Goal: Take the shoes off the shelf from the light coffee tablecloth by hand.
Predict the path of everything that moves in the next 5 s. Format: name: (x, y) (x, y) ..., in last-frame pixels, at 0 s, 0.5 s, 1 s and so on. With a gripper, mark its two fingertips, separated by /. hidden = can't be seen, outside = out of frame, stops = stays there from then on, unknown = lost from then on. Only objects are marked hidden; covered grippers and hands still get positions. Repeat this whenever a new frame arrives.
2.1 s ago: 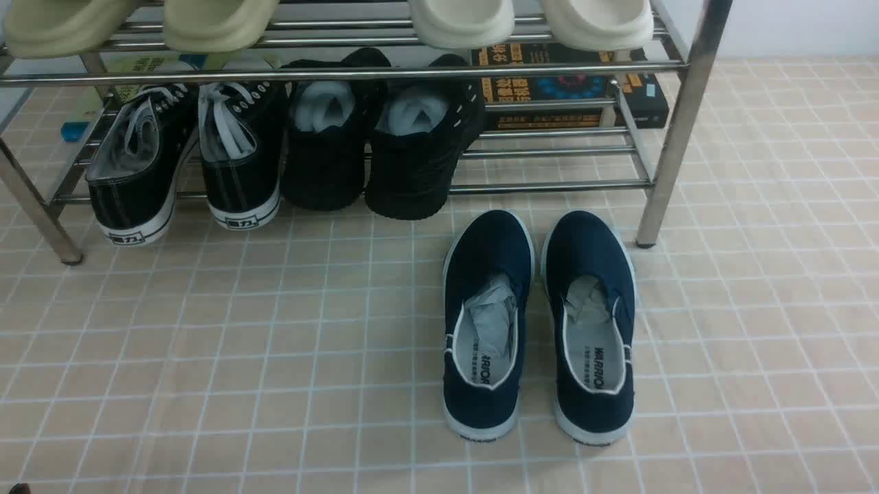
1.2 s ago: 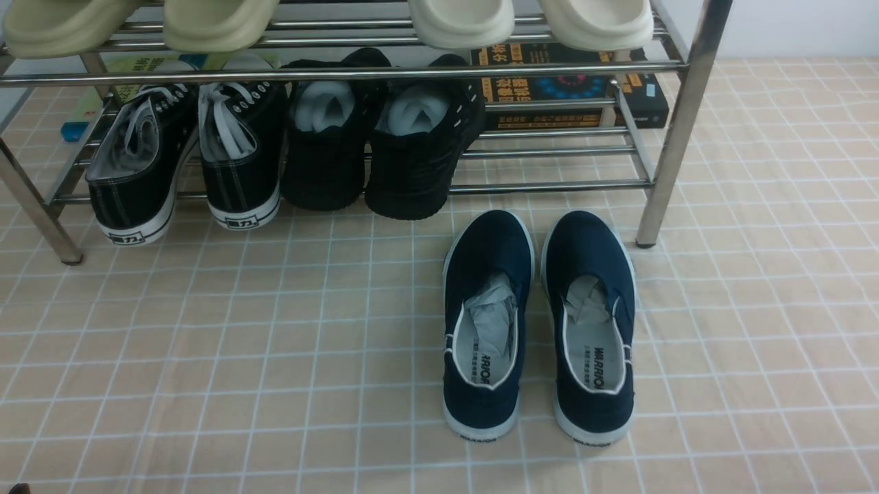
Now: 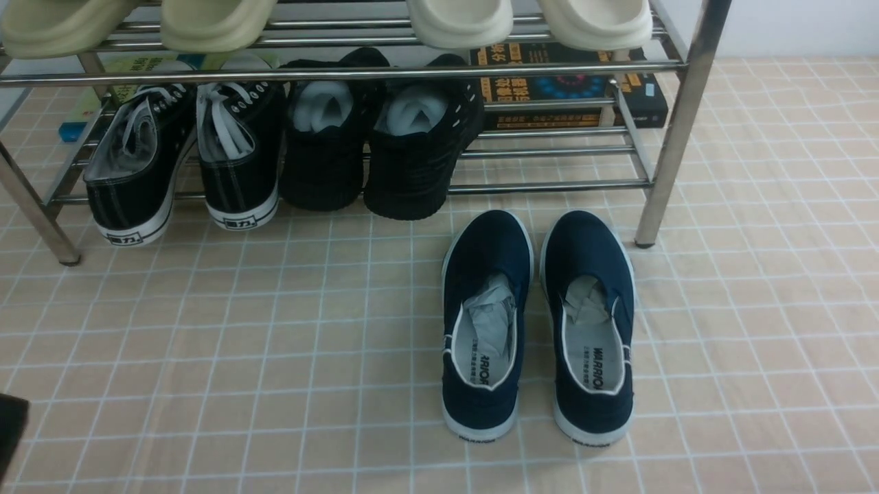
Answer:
black canvas sneaker with white laces: (141, 158) (141, 158) (141, 158) (141, 158) (141, 158) (124, 165) (95, 176) (79, 269) (82, 365) (93, 373) (105, 381)
robot's left gripper: (4, 411)/(5, 402) (64, 458)/(64, 458) (52, 213)/(54, 212) (45, 161)/(58, 154) (71, 191)/(106, 169) (107, 204)/(112, 200) (37, 193)/(40, 192) outside (7, 424)/(10, 422) (11, 408)/(16, 406) (2, 426)/(40, 402)

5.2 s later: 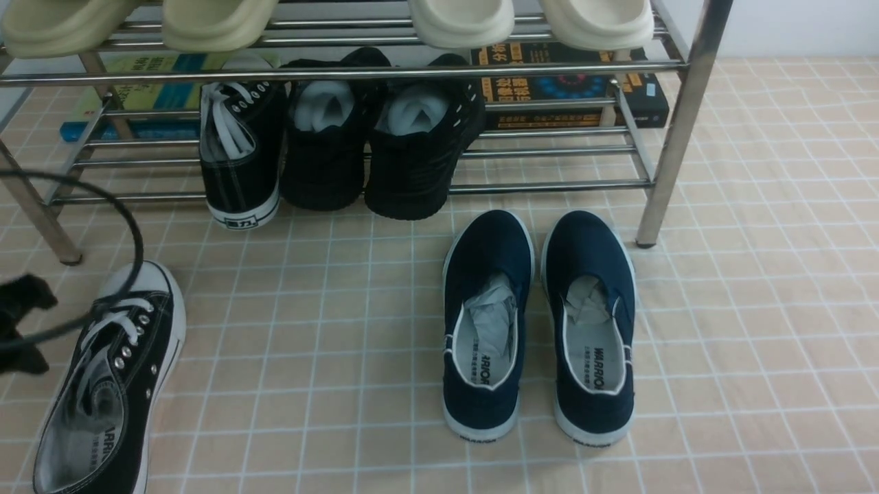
black canvas sneaker with white laces: (243, 145) (243, 145) (243, 145) (243, 145) (243, 147) (232, 167) (225, 244) (218, 322) (216, 371) (221, 379) (224, 384)
robot's left gripper: outside/(38, 368) (52, 212)/(63, 204) (172, 215)/(177, 212) (163, 154)/(209, 130) (190, 182)/(225, 164) (180, 187)/(182, 186) (103, 261)/(105, 260) (139, 392)/(142, 390) (138, 393)/(153, 385) (84, 357)/(133, 340) outside

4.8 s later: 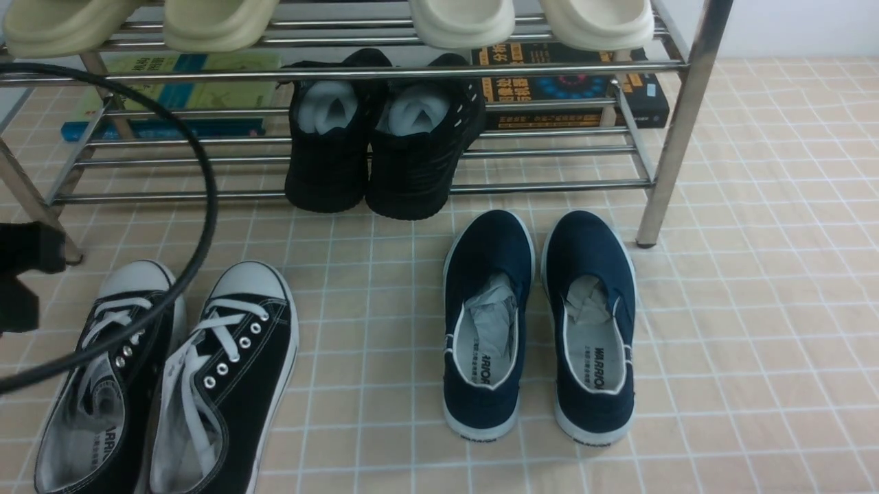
robot's left gripper: outside/(24, 311) outside outside outside outside (23, 469)/(33, 467) outside outside outside stops

